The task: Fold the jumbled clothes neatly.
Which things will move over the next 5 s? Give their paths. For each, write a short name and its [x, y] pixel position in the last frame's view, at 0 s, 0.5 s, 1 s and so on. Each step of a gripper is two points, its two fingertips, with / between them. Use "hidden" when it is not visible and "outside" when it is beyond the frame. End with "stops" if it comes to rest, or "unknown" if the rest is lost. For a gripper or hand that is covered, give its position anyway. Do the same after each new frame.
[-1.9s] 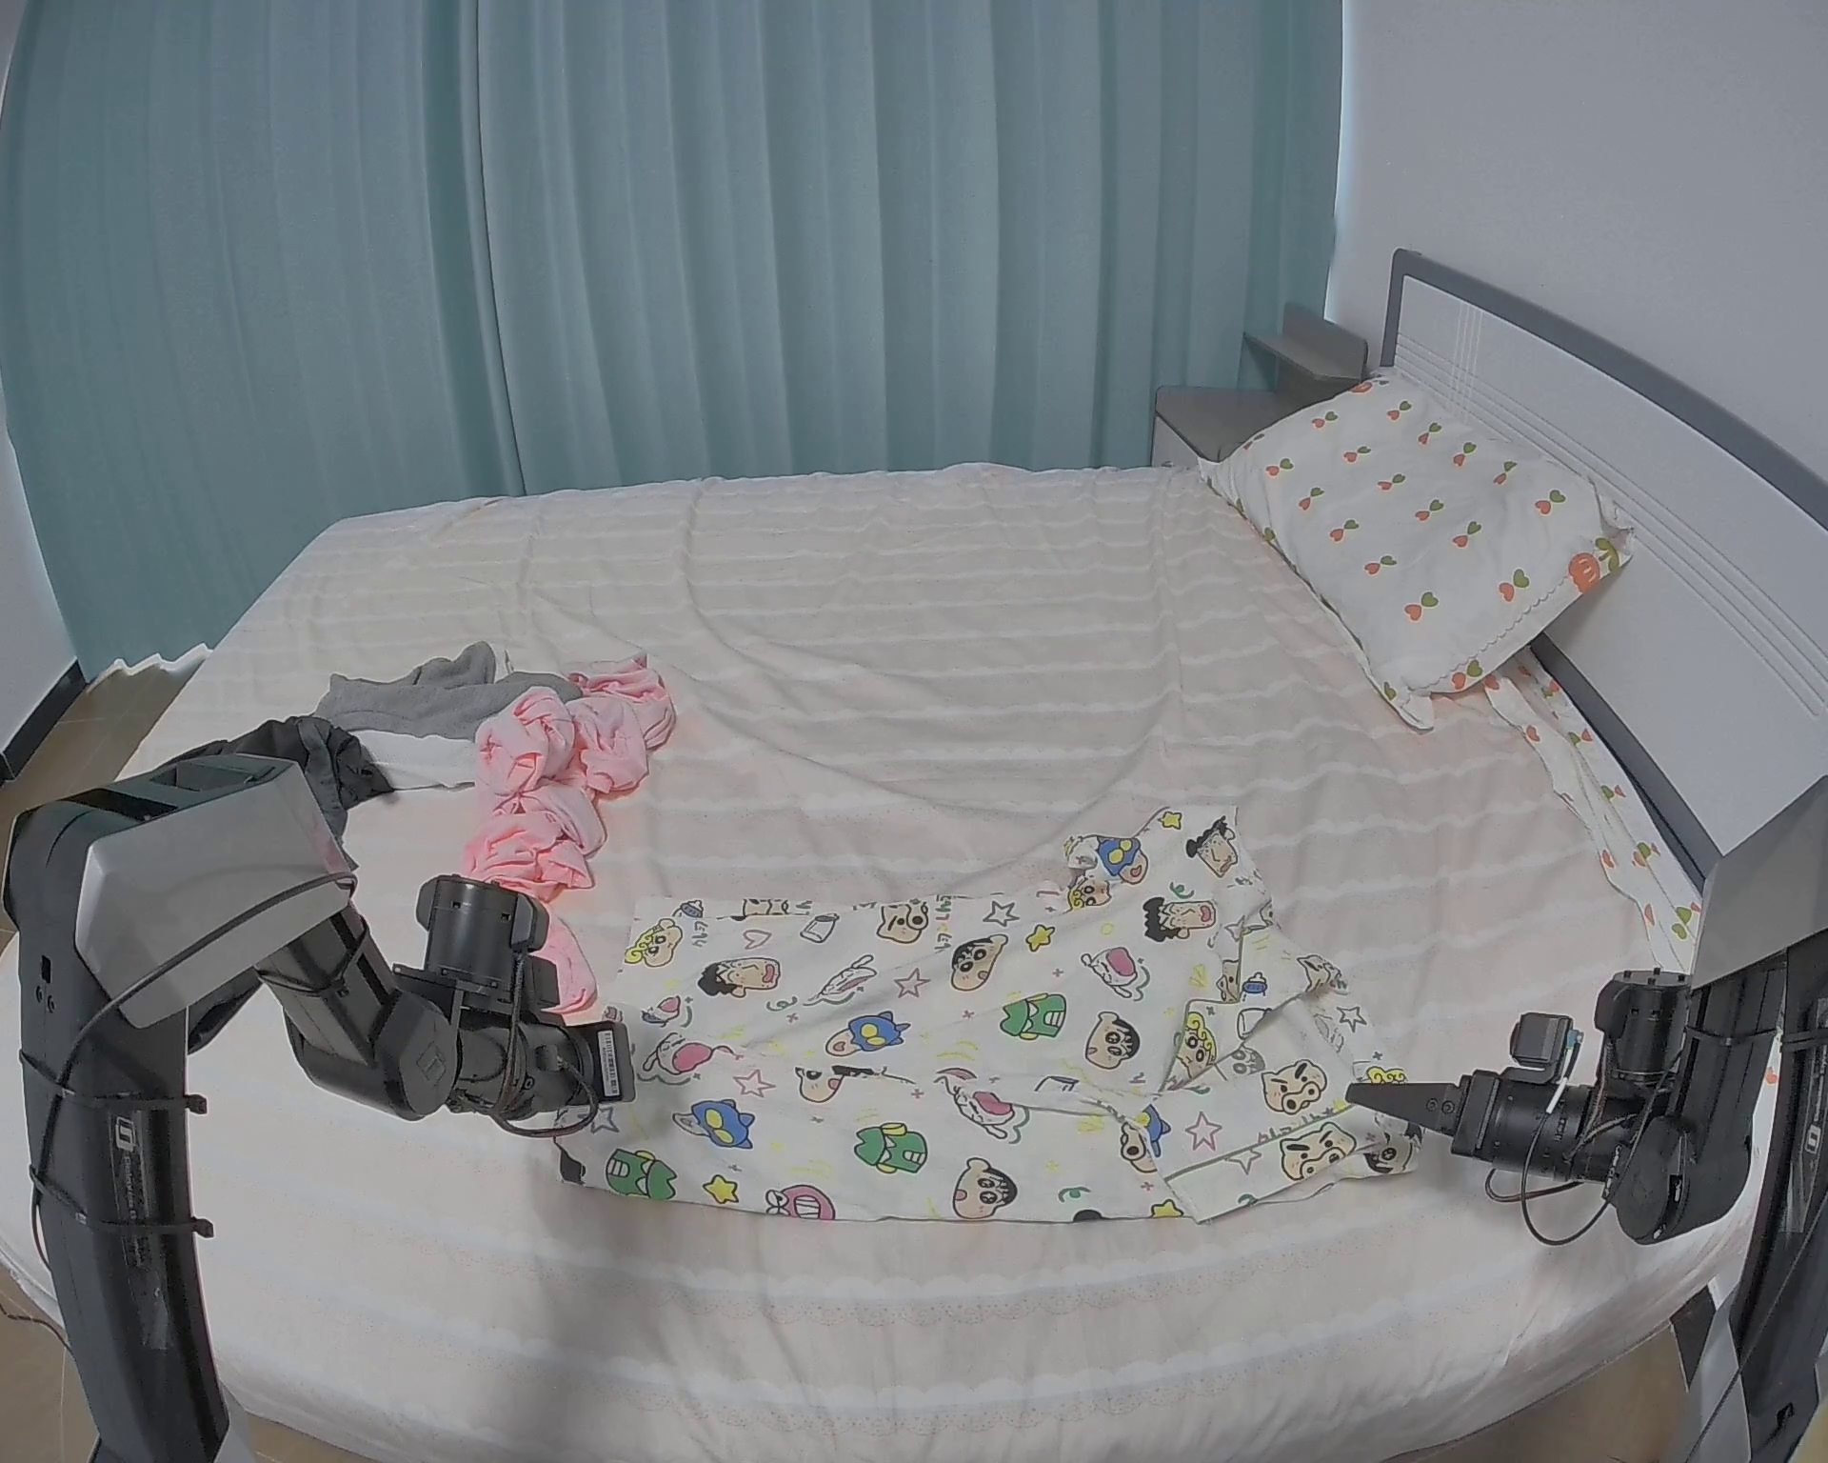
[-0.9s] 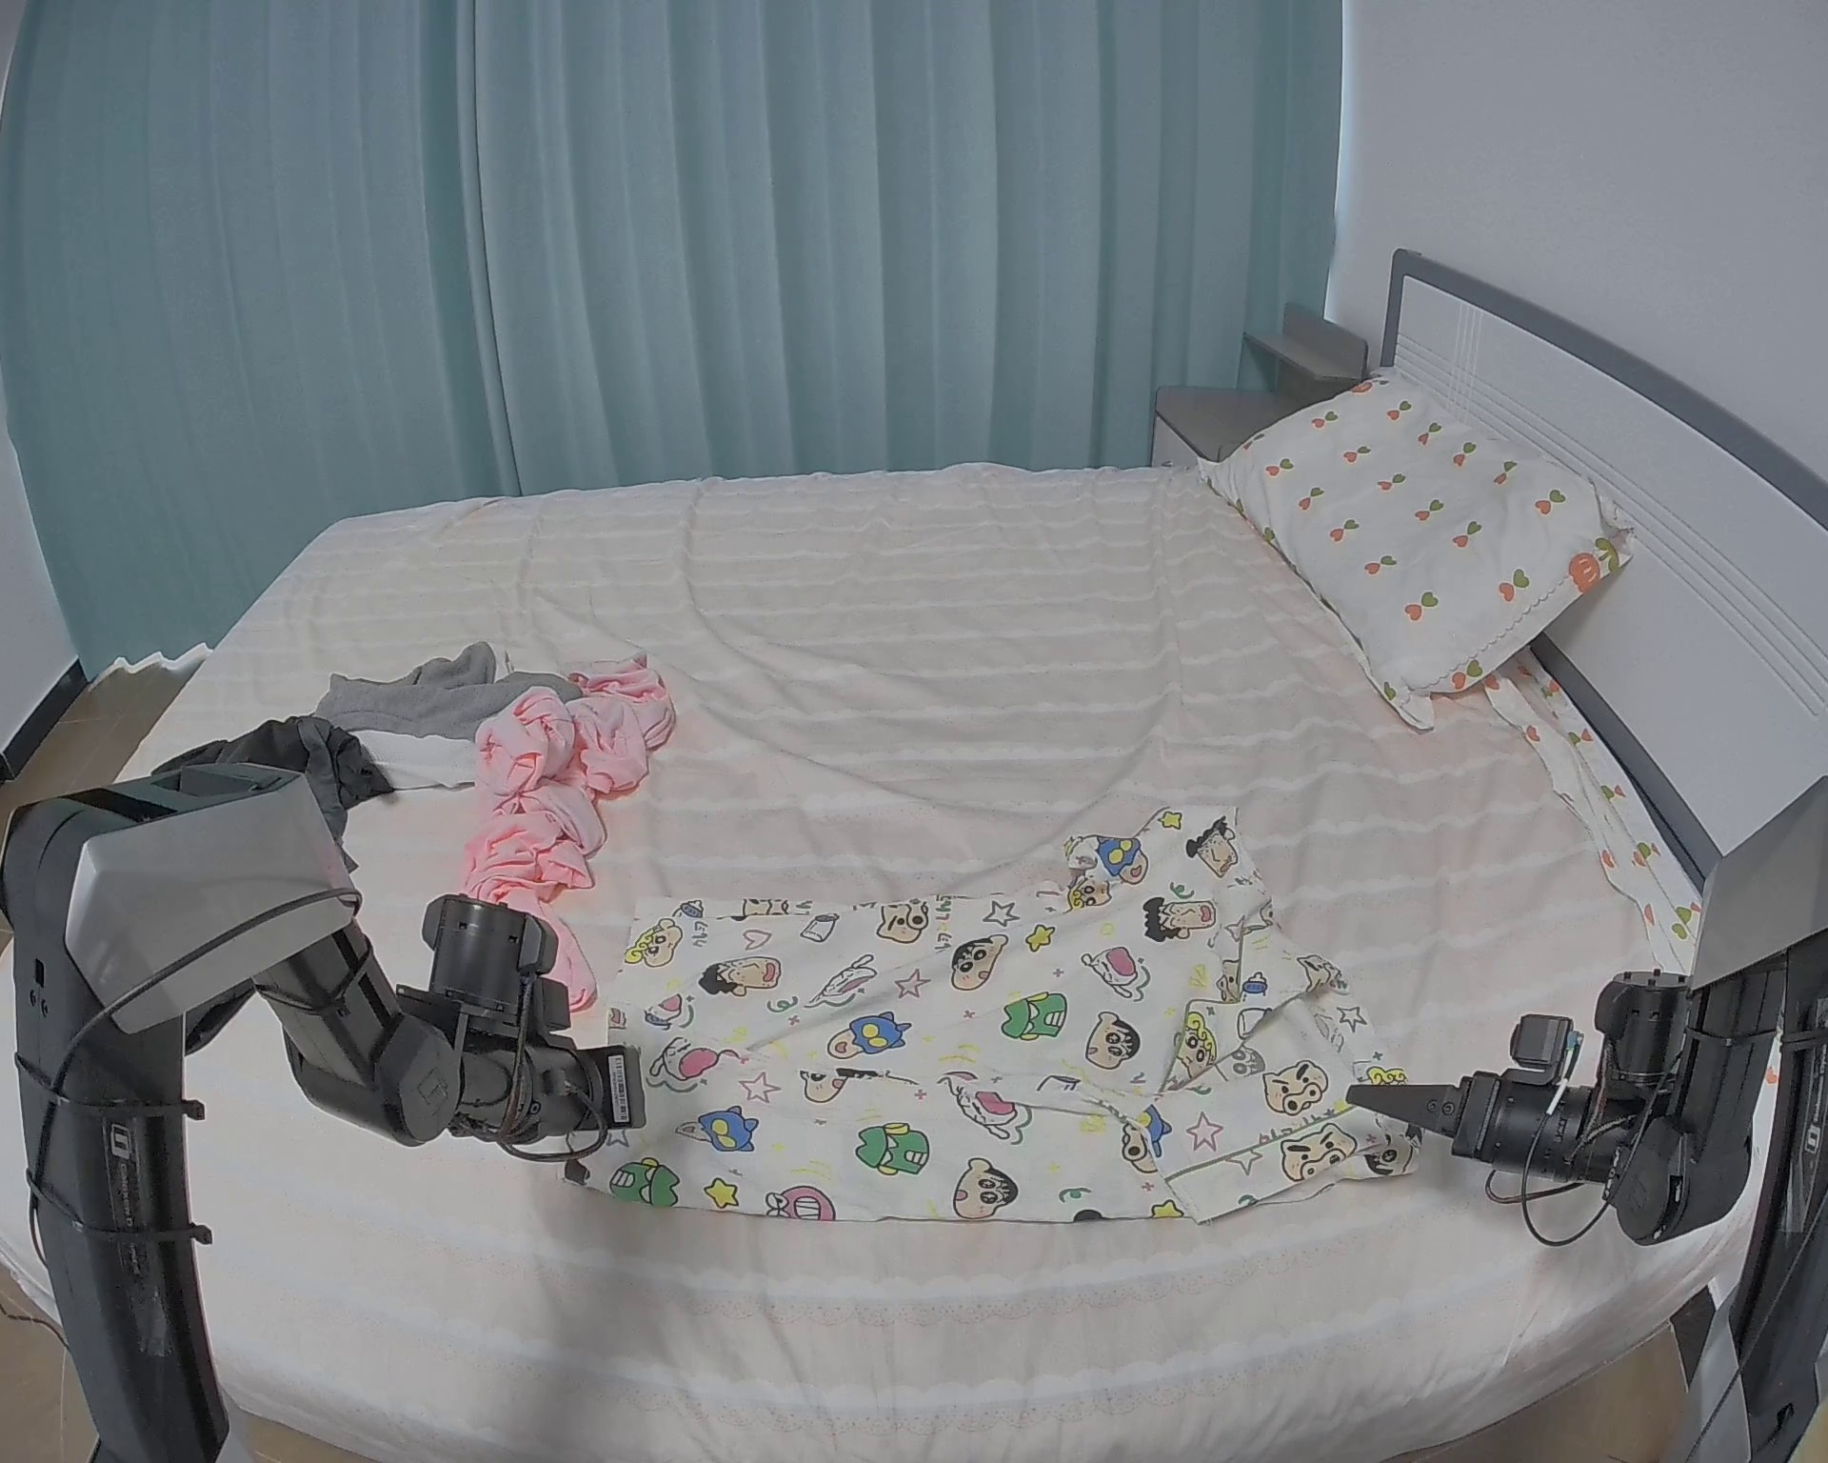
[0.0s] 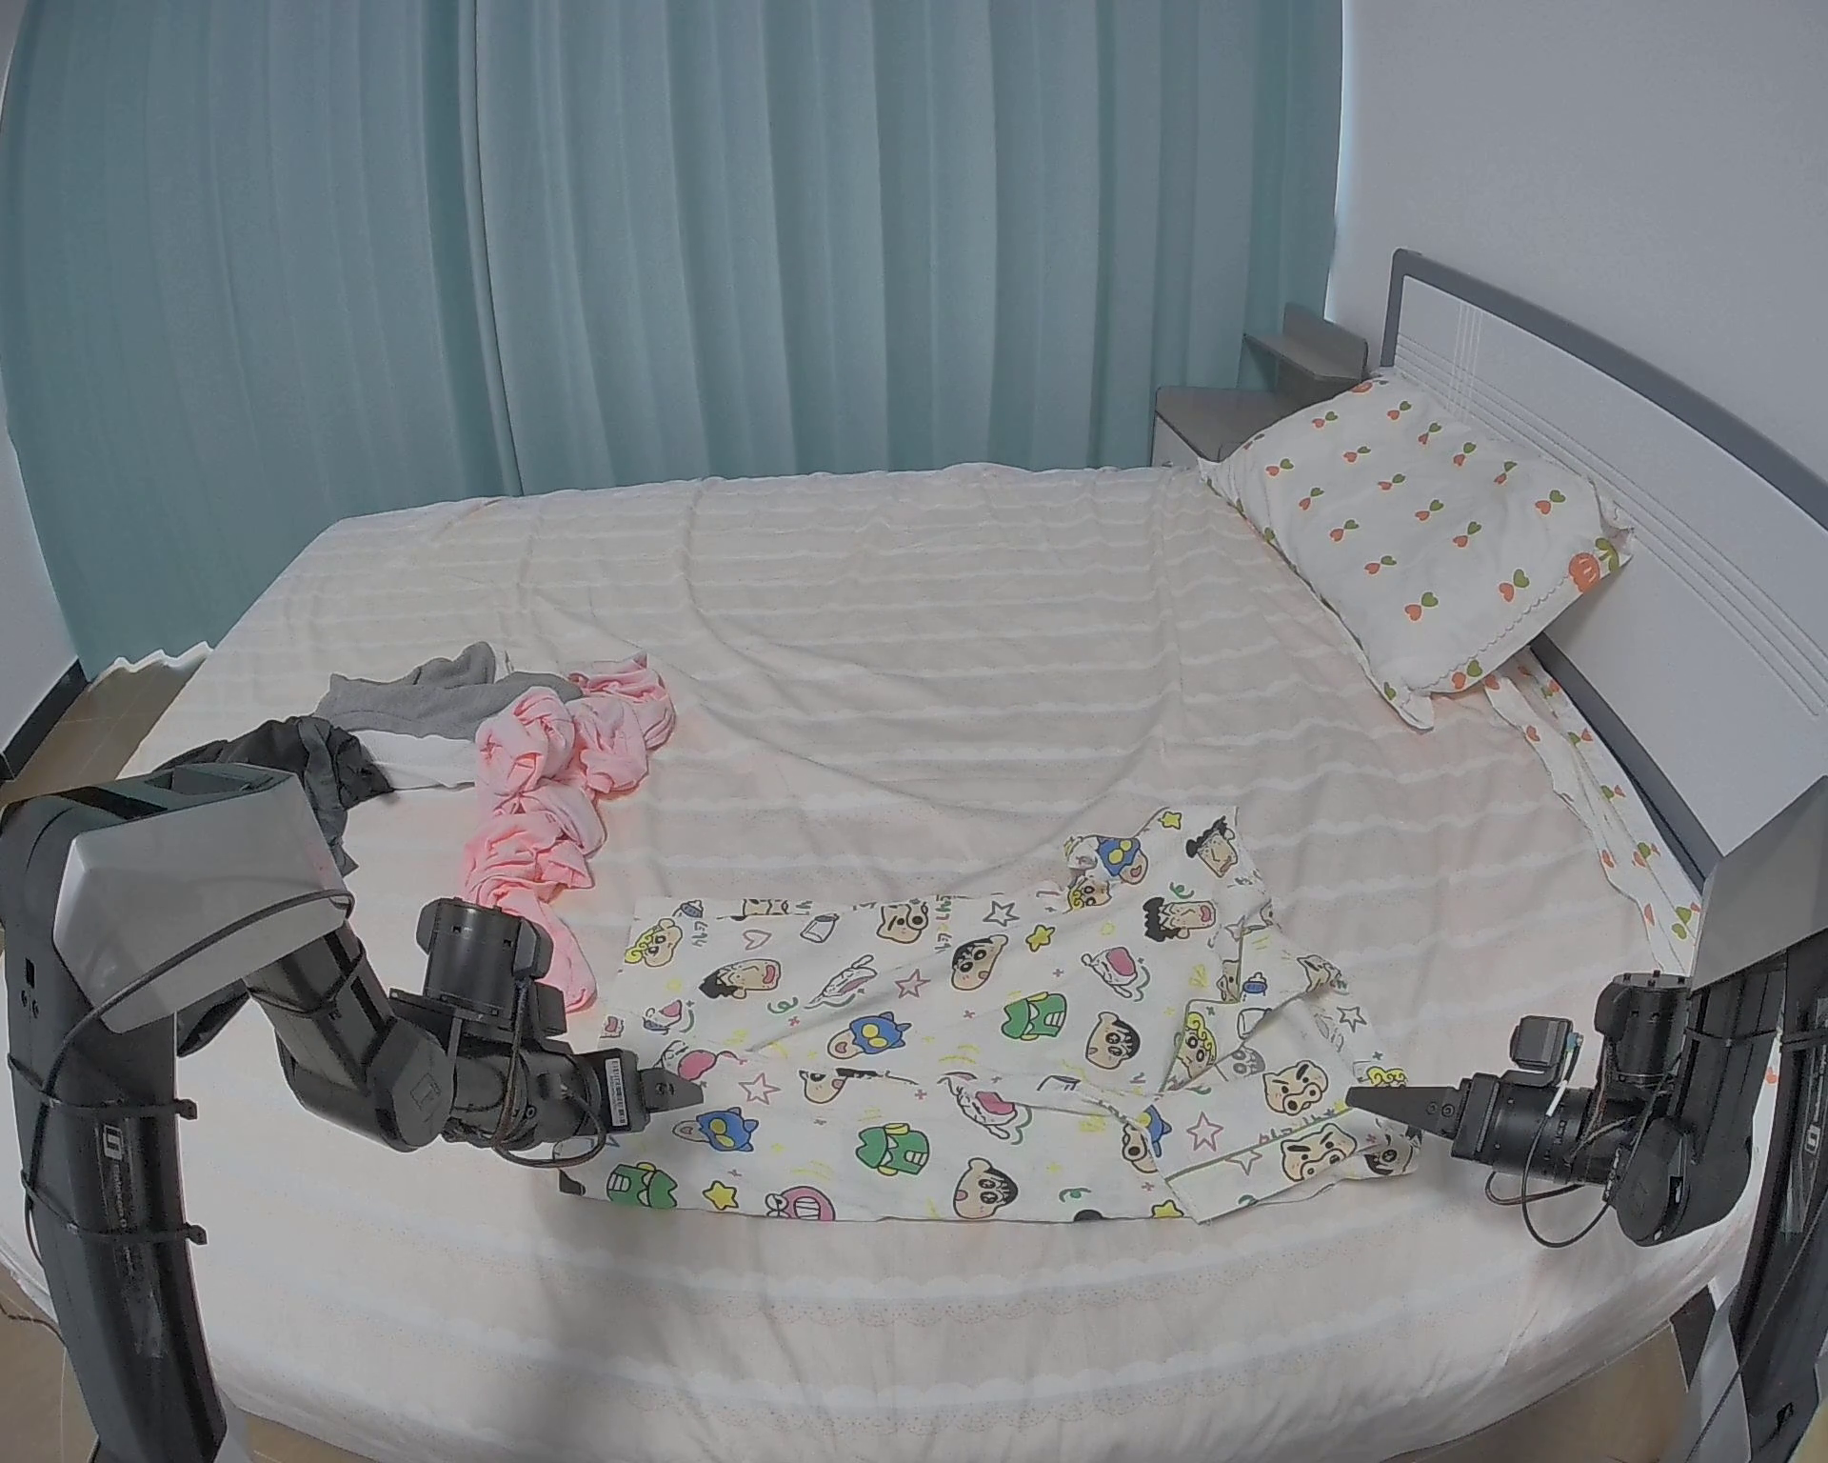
robot's left gripper: [586, 1112]/[697, 1097] [597, 1115]/[702, 1101] [621, 1105]/[626, 1104] [606, 1133]/[611, 1133] [582, 1122]/[619, 1118] [574, 1018]/[682, 998] [598, 1042]/[706, 1025] [638, 1058]/[643, 1057] [620, 1054]/[625, 1053] [562, 1057]/[675, 1051] [529, 1129]/[642, 1149]

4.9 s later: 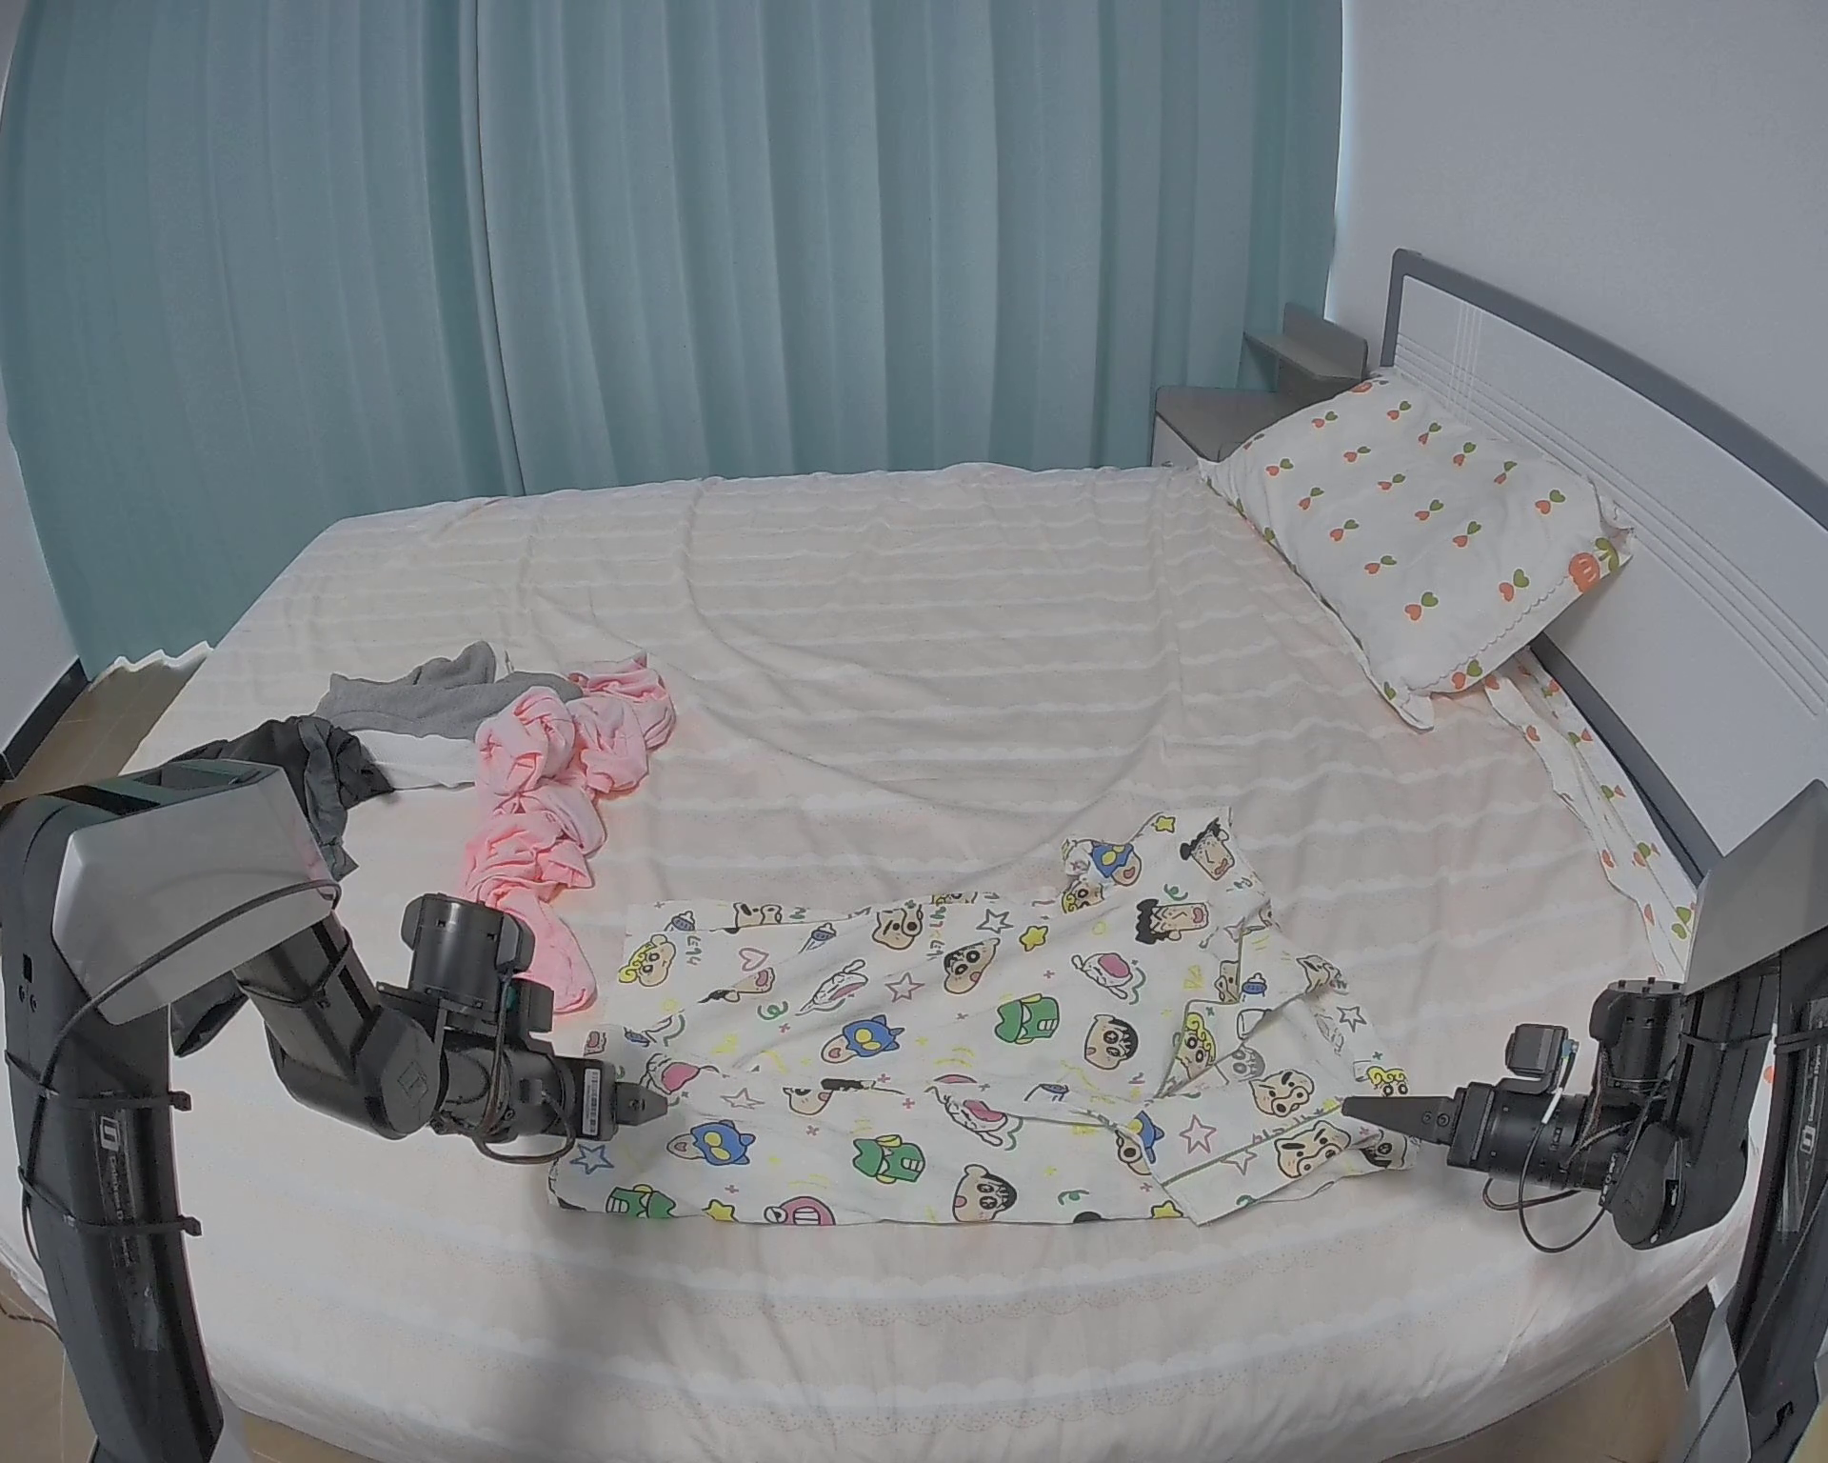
white cartoon-print shirt: [991, 1054] [991, 1054] [991, 1054] [988, 1057] [980, 1060] [980, 1060] [980, 1060] [980, 1060] [978, 1060] [979, 1073] [982, 1095]
robot's left gripper: [542, 1106]/[655, 1120] [493, 1161]/[609, 1189] [476, 1138]/[593, 1152] [489, 1139]/[573, 1153] [518, 1175]/[523, 1176] [504, 1168]/[541, 1175] [521, 1131]/[636, 1113] [501, 1129]/[616, 1111] [503, 1100]/[607, 1052] [489, 1058]/[588, 1005] [491, 1023]/[591, 971]

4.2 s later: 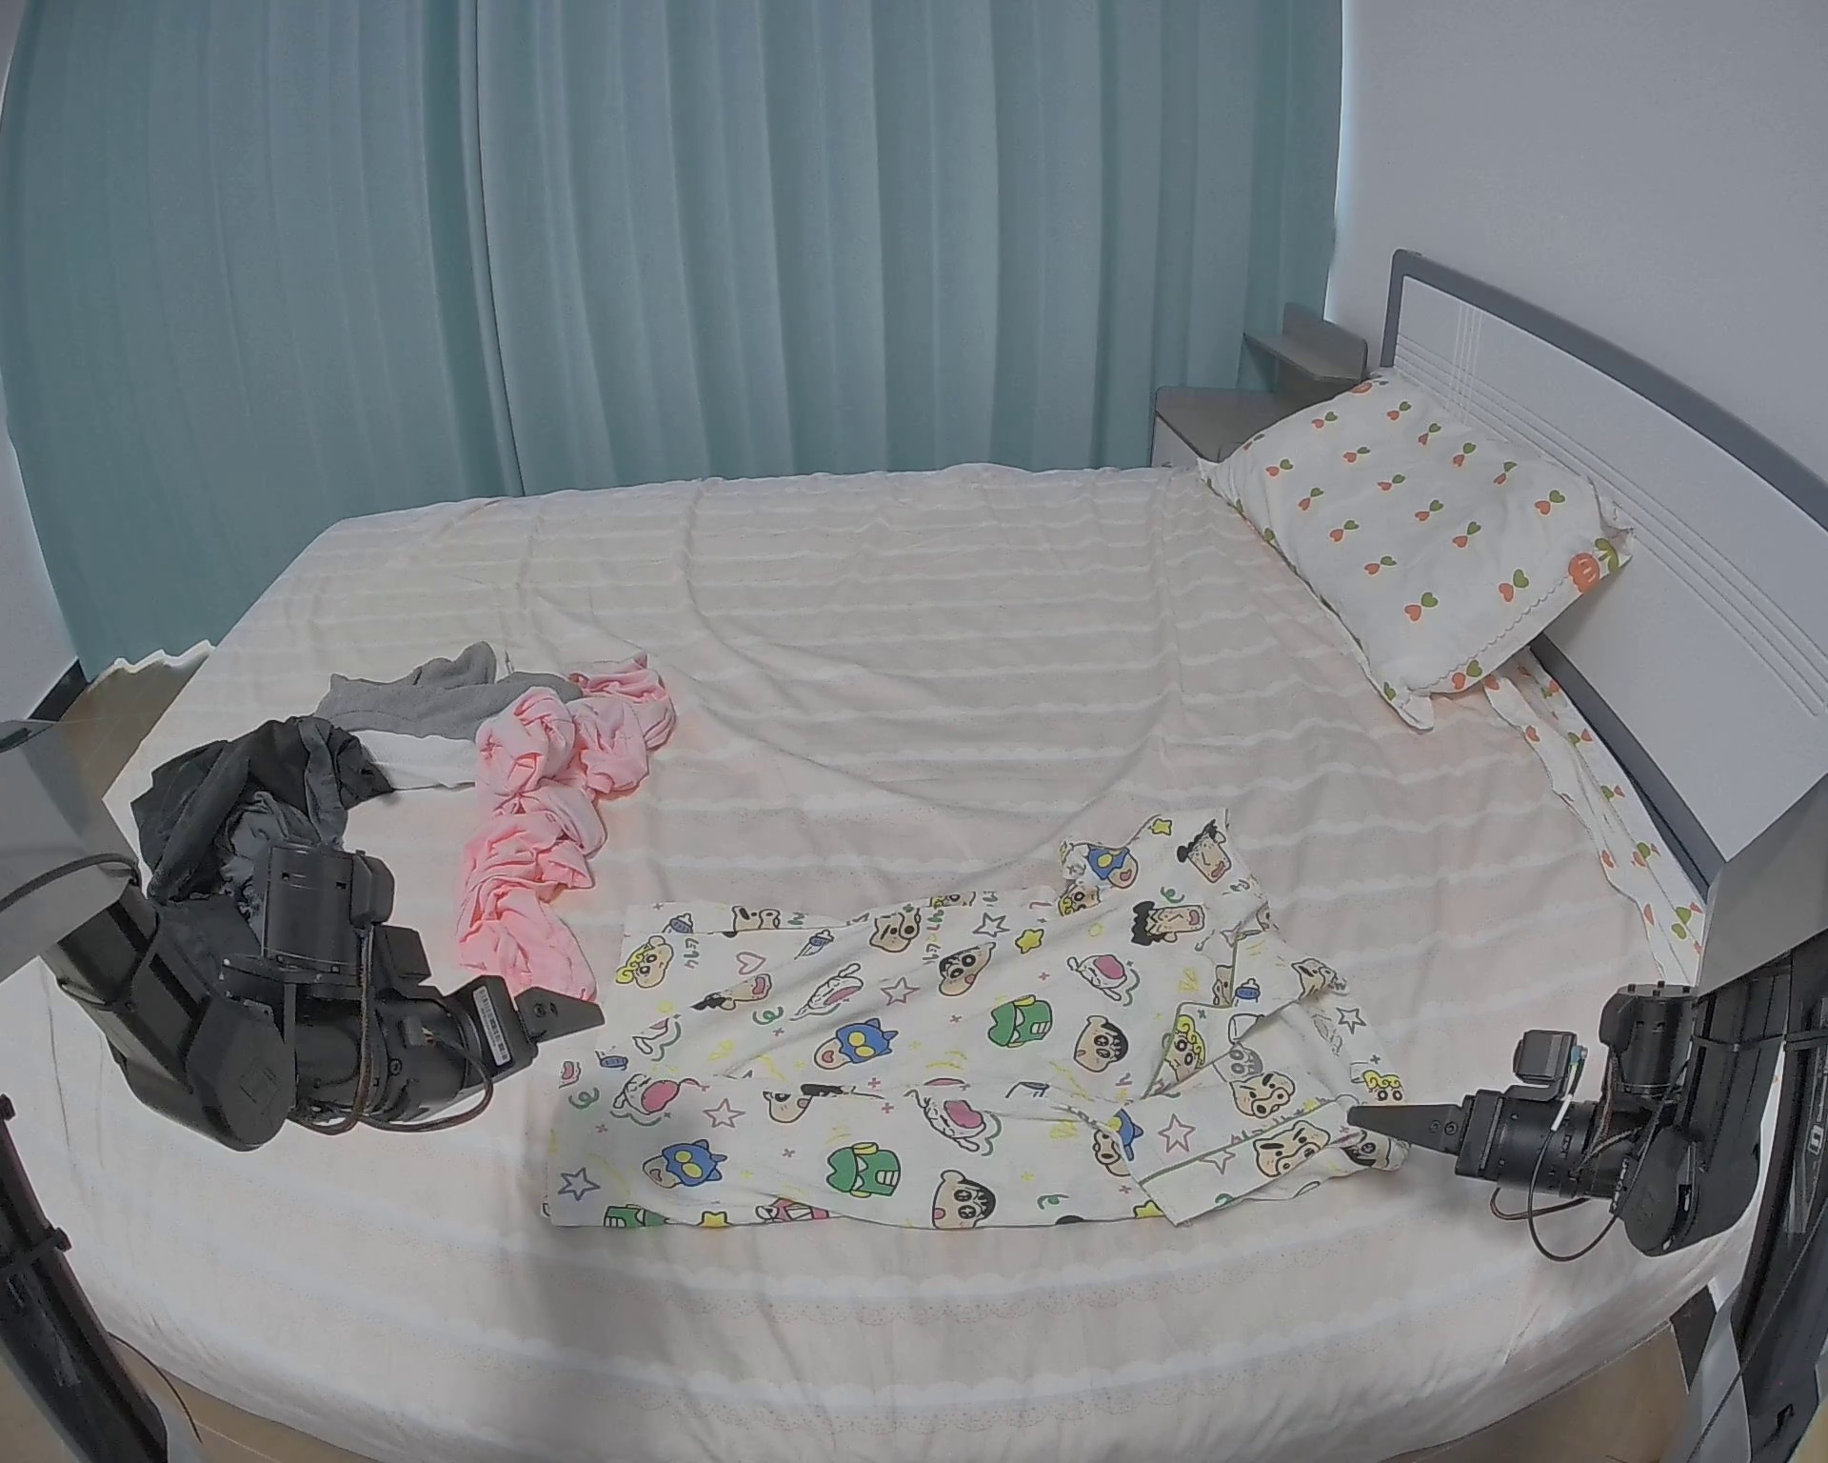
white cartoon-print shirt: [977, 1060] [980, 1082] [984, 1104] [985, 1117] [985, 1117] [985, 1117] [985, 1117] [985, 1117] [981, 1110] stops
robot's left gripper: [492, 1068]/[591, 1014] [491, 1057]/[590, 1005] [507, 993]/[605, 941] [606, 982]/[692, 936] [626, 982]/[716, 948] [609, 980]/[700, 950] [609, 986]/[703, 965] [640, 989]/[673, 983] [634, 949]/[638, 948] [638, 925]/[642, 924] [650, 932]/[655, 931]
robot's right gripper: [1353, 1114]/[1395, 1128] [1352, 1114]/[1394, 1128] [1346, 1096]/[1391, 1110] [1313, 1054]/[1375, 1079] [1311, 1069]/[1376, 1095] [1306, 1070]/[1371, 1095] [1296, 1065]/[1363, 1088] [1284, 1018]/[1351, 1039] [1260, 928]/[1331, 960] [1214, 879]/[1293, 909] [1180, 888]/[1269, 906]

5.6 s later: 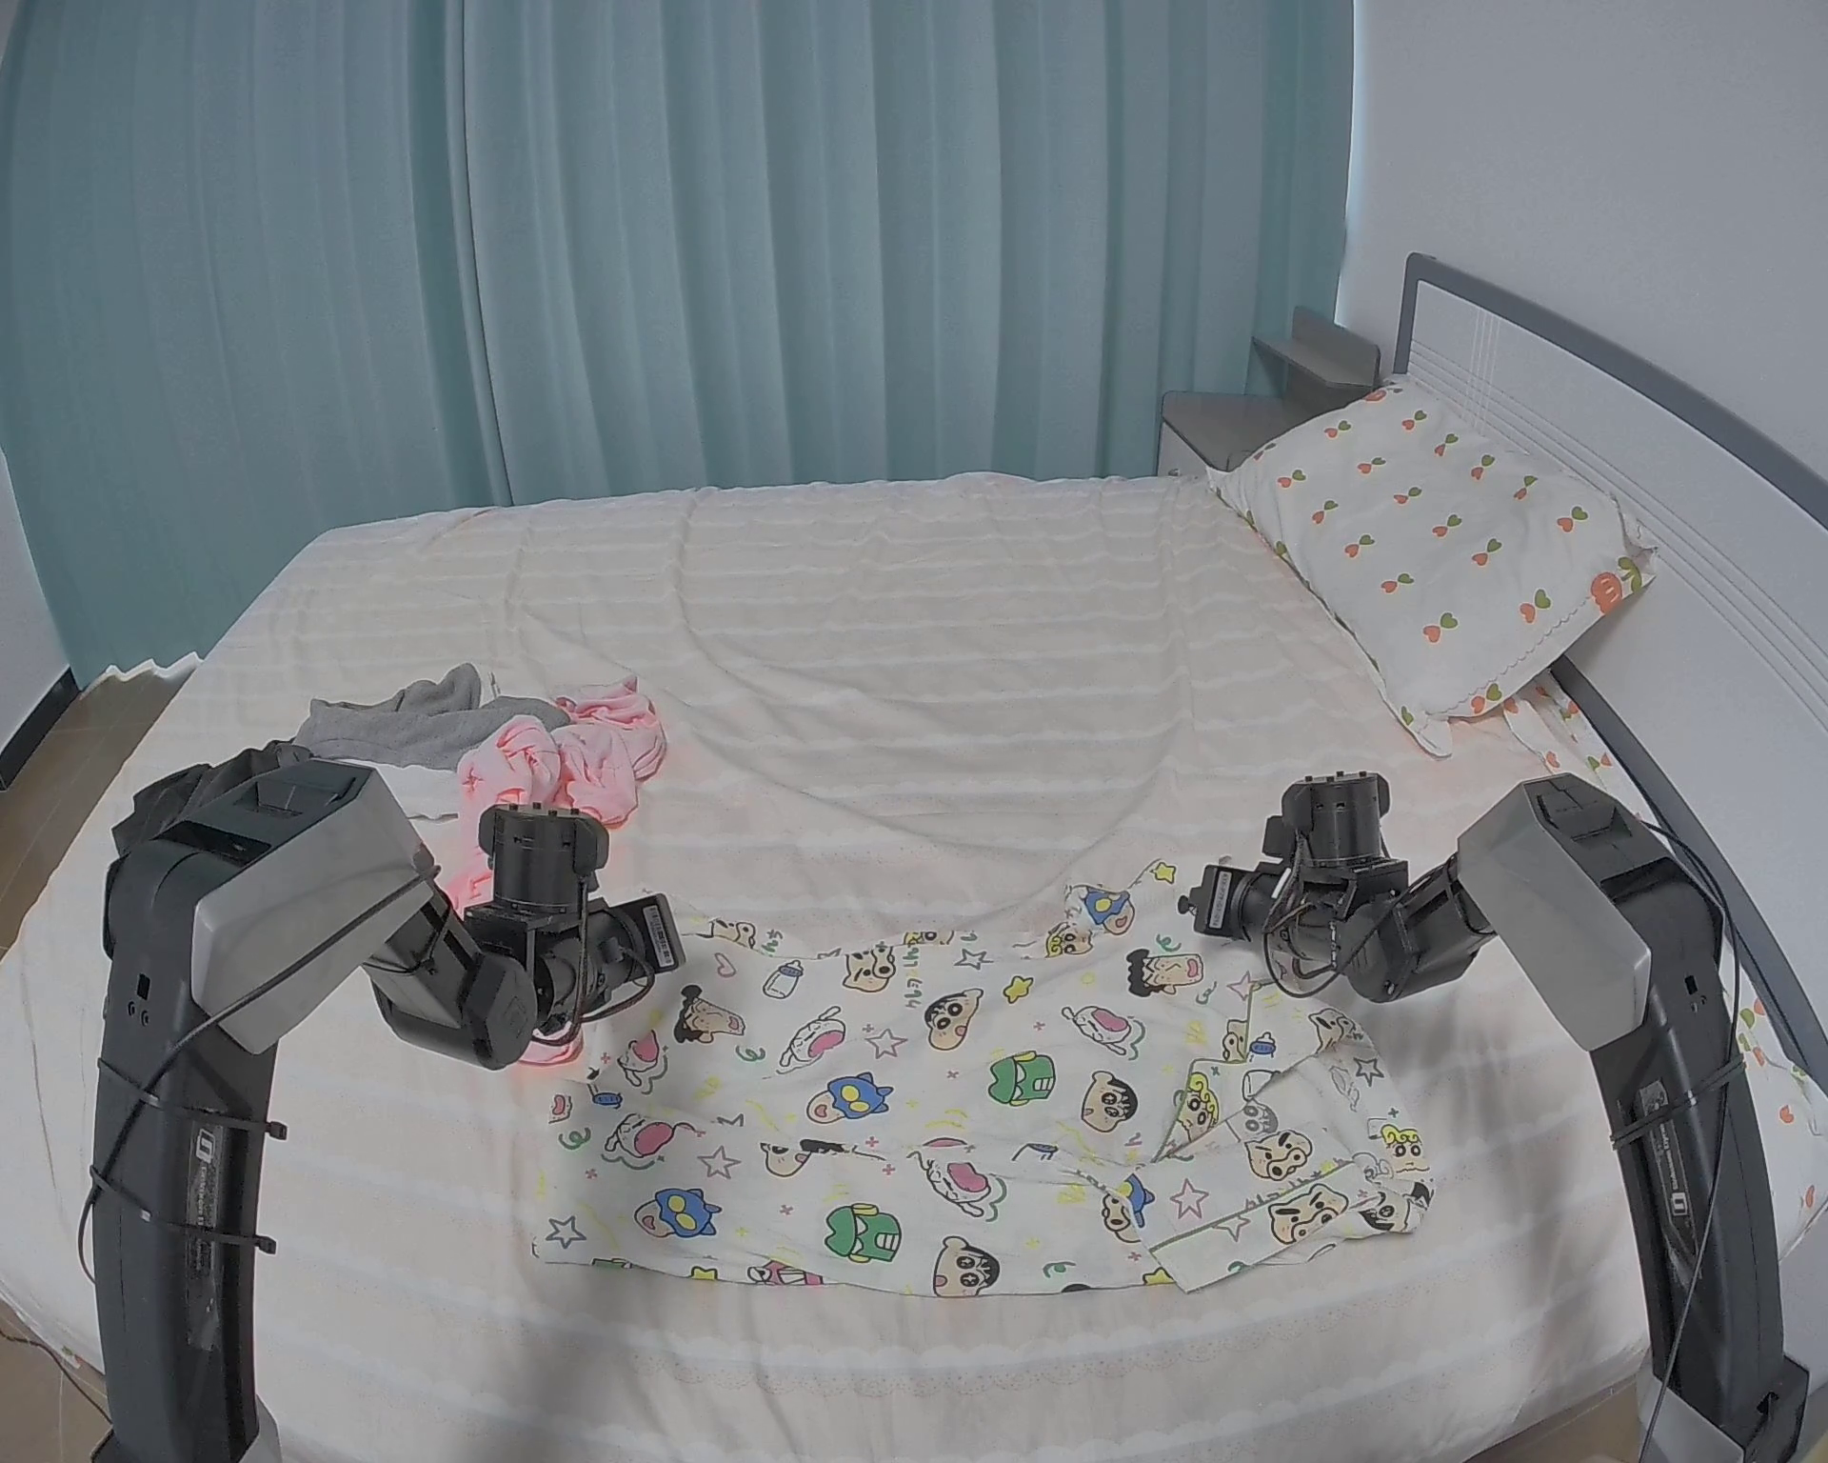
white cartoon-print shirt: [980, 1103] [977, 1089] [976, 1090] [975, 1091] [974, 1094] [976, 1112] [984, 1139] [988, 1153] stops
robot's left gripper: [643, 931]/[648, 930] [614, 903]/[619, 901] [599, 894]/[604, 892] [594, 898]/[599, 896] [592, 901]/[597, 899] [588, 947]/[593, 945] [588, 1019]/[593, 1018] [588, 1082]/[593, 1081] [588, 1120]/[610, 1117] [505, 1141]/[605, 1109] [459, 1113]/[520, 1037]
robot's right gripper: [1207, 889]/[1214, 890] [1231, 871]/[1235, 872] [1234, 868]/[1237, 869] [1233, 894]/[1236, 895] [1235, 914]/[1238, 915] [1275, 949]/[1277, 950] [1289, 1067]/[1291, 1067] [1304, 1126]/[1306, 1126] [1295, 1139]/[1324, 1136] [1361, 1093]/[1411, 1097] [1274, 997]/[1329, 1034]

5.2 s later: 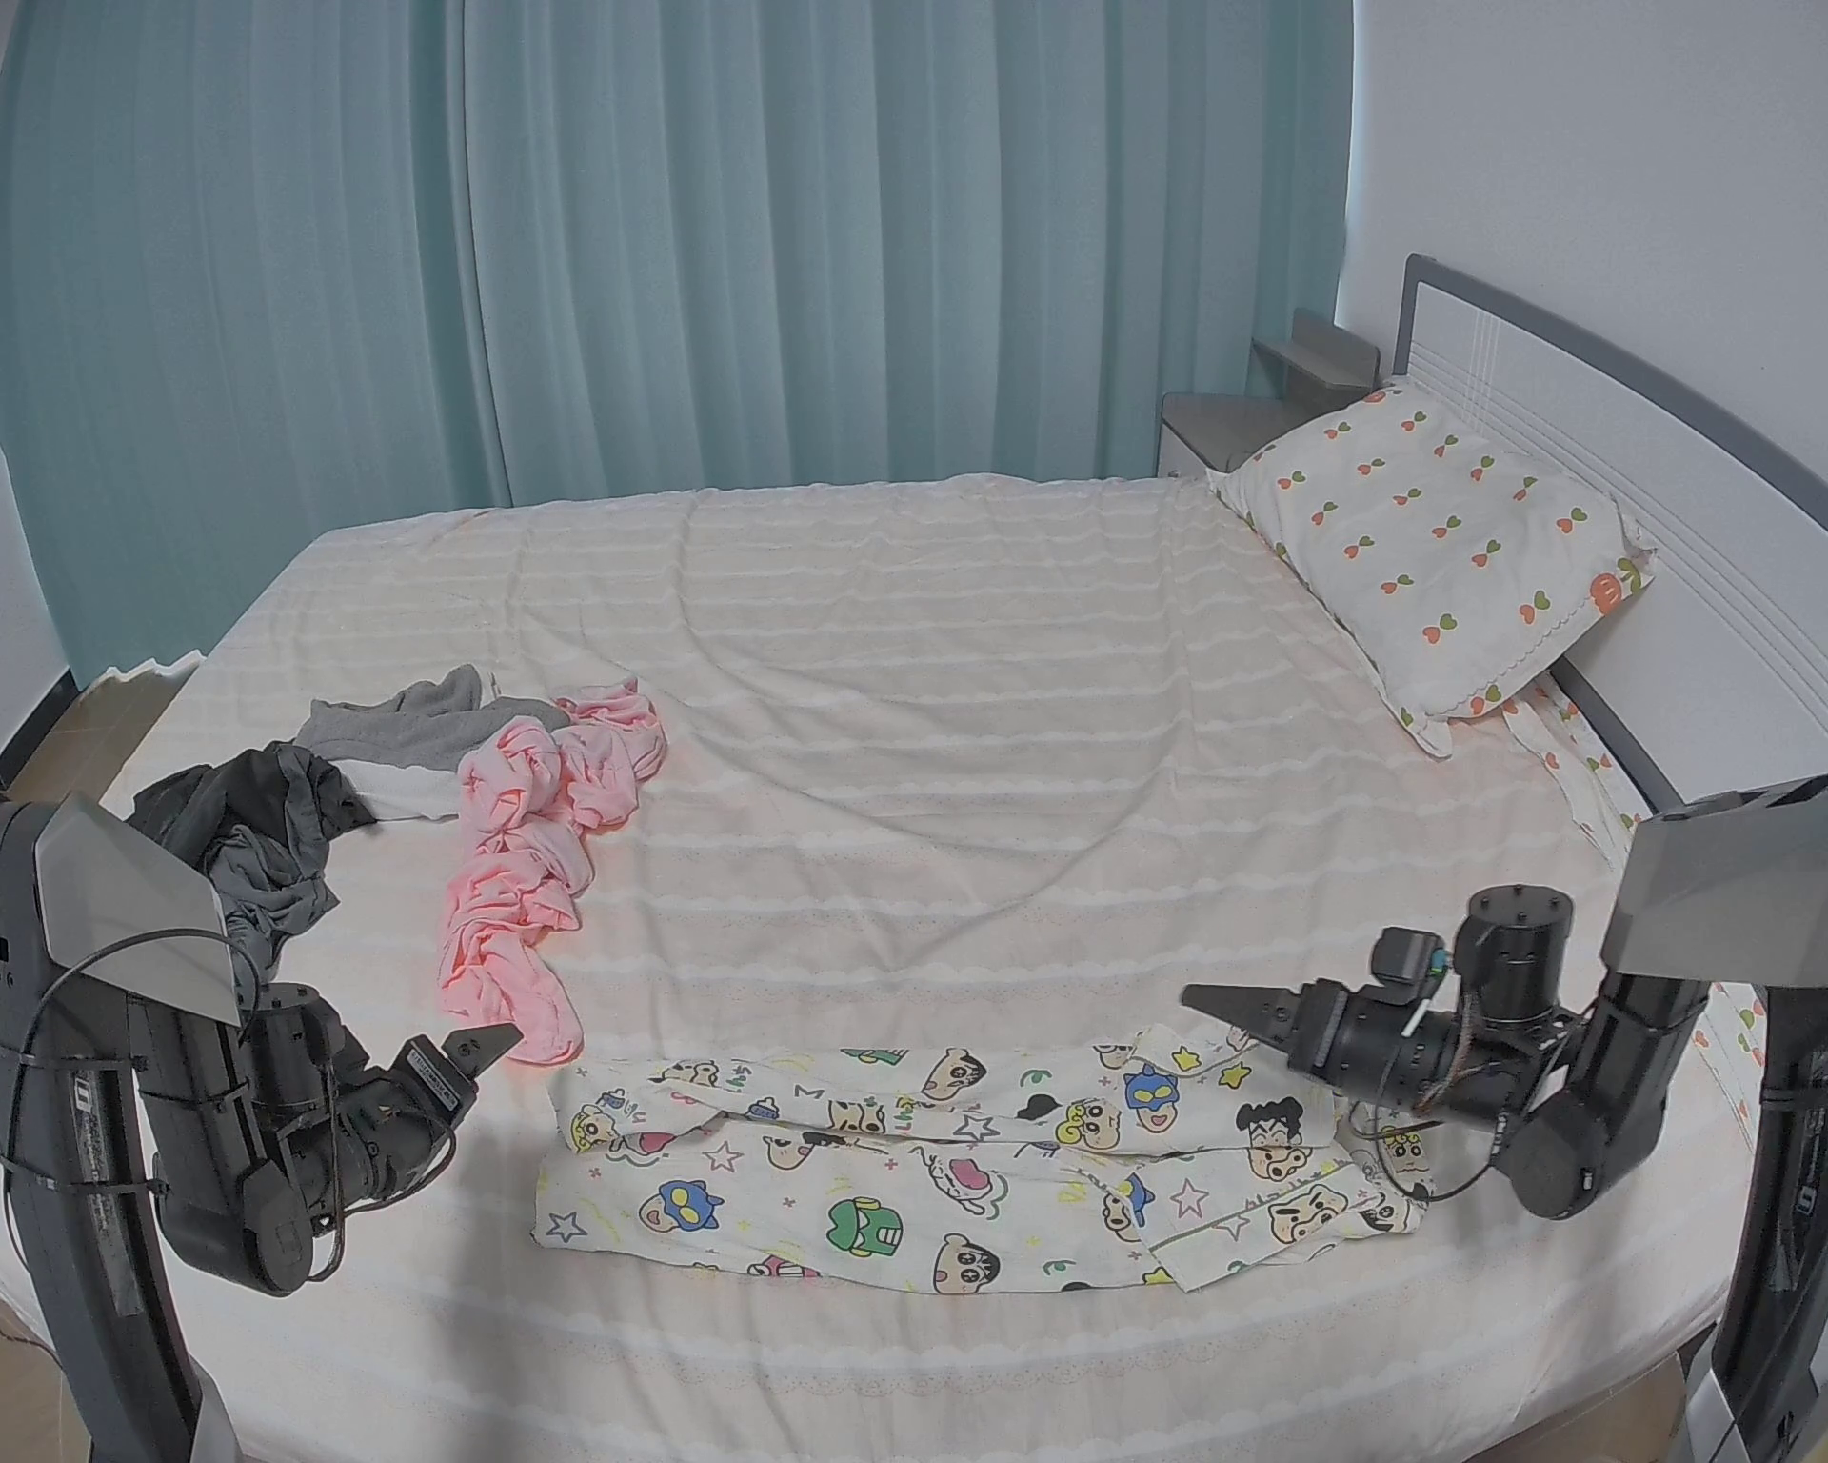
robot's left gripper: [458, 1117]/[515, 1037] [457, 1127]/[515, 1047] [461, 1136]/[521, 1058] [529, 1163]/[619, 1098] [581, 1156]/[673, 1066] [545, 1150]/[645, 1068] [603, 1123]/[705, 1033] [626, 1153]/[730, 1070] [631, 1118]/[673, 1088] [640, 1068]/[645, 1065] [666, 981]/[671, 978]
robot's right gripper: [1174, 991]/[1240, 1027] [1176, 1005]/[1248, 1042] [1187, 1034]/[1260, 1071] [1242, 965]/[1302, 1011] [1257, 972]/[1317, 1018] [1255, 982]/[1317, 1025] stops

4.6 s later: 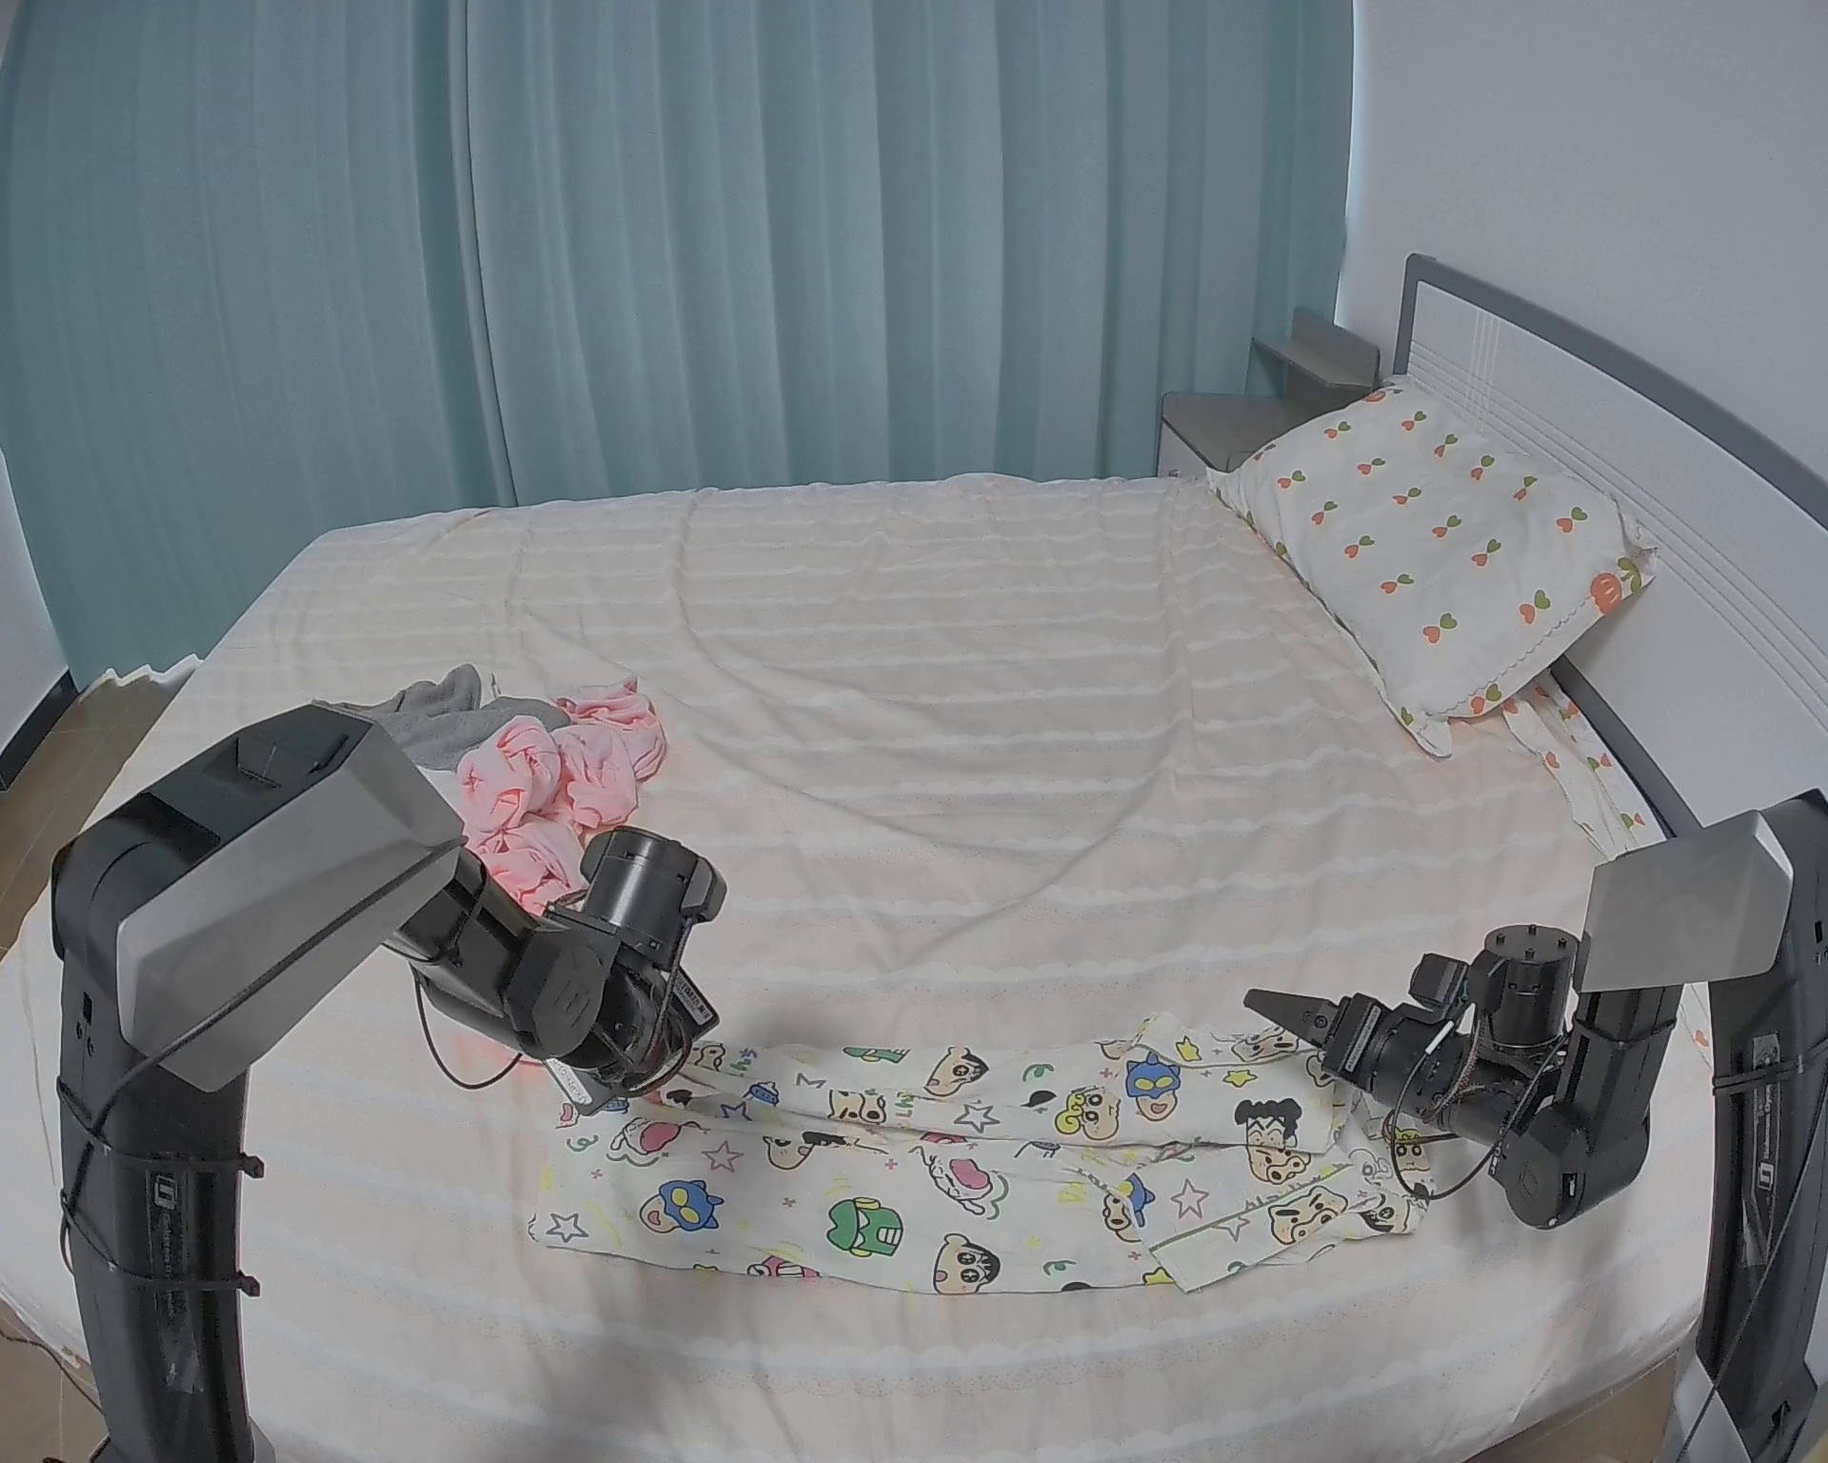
robot's left gripper: [650, 1044]/[655, 1040] [661, 995]/[666, 992] [632, 1088]/[638, 1087] [554, 1158]/[677, 1126] [499, 1133]/[622, 1104] [522, 1119]/[635, 1104] [535, 1138]/[641, 1118] [550, 1114]/[655, 1099] [571, 1130]/[680, 1126] [624, 1131]/[631, 1130] [600, 1119]/[606, 1118]
robot's right gripper: [1252, 996]/[1317, 1034] [1252, 995]/[1317, 1033] [1252, 996]/[1317, 1034] [1251, 995]/[1316, 1033] [1250, 996]/[1315, 1034] [1248, 1001]/[1313, 1038] [1219, 1033]/[1289, 1067] [1211, 1045]/[1281, 1077] [1209, 1042]/[1280, 1074] [1211, 1039]/[1281, 1072] [1249, 995]/[1314, 1035]

